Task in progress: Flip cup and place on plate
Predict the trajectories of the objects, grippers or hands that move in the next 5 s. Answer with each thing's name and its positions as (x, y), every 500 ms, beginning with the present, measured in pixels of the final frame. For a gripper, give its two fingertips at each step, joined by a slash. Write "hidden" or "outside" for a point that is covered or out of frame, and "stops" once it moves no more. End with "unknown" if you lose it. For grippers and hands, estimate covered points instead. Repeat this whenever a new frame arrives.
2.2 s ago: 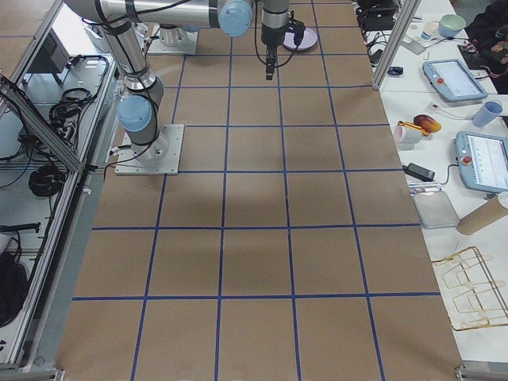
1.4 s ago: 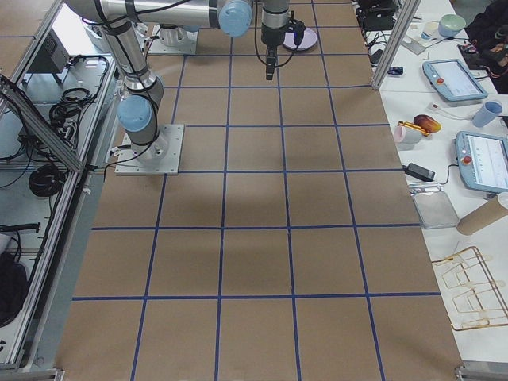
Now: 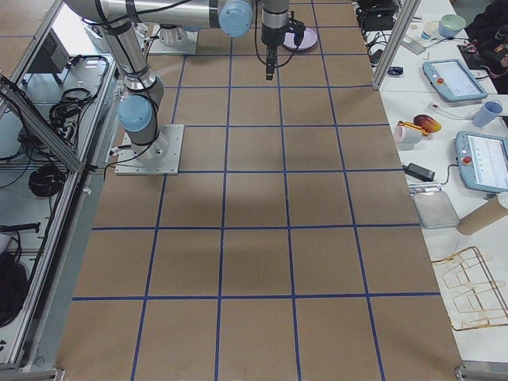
mint green cup: hidden hidden hidden hidden hidden hidden (300, 3) (301, 8) (304, 17) (304, 22) (303, 26)
right gripper: outside outside outside outside outside outside (302, 4)/(300, 0) (302, 9)/(301, 4) (303, 19)/(303, 12) (303, 24)/(303, 16) (304, 28)/(303, 20)

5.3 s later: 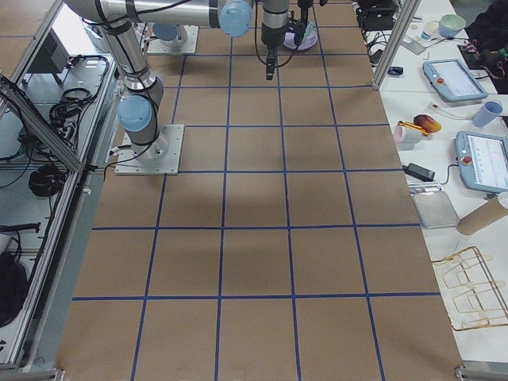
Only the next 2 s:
right gripper: (304, 31)/(303, 22) (303, 19)/(302, 11) outside outside outside

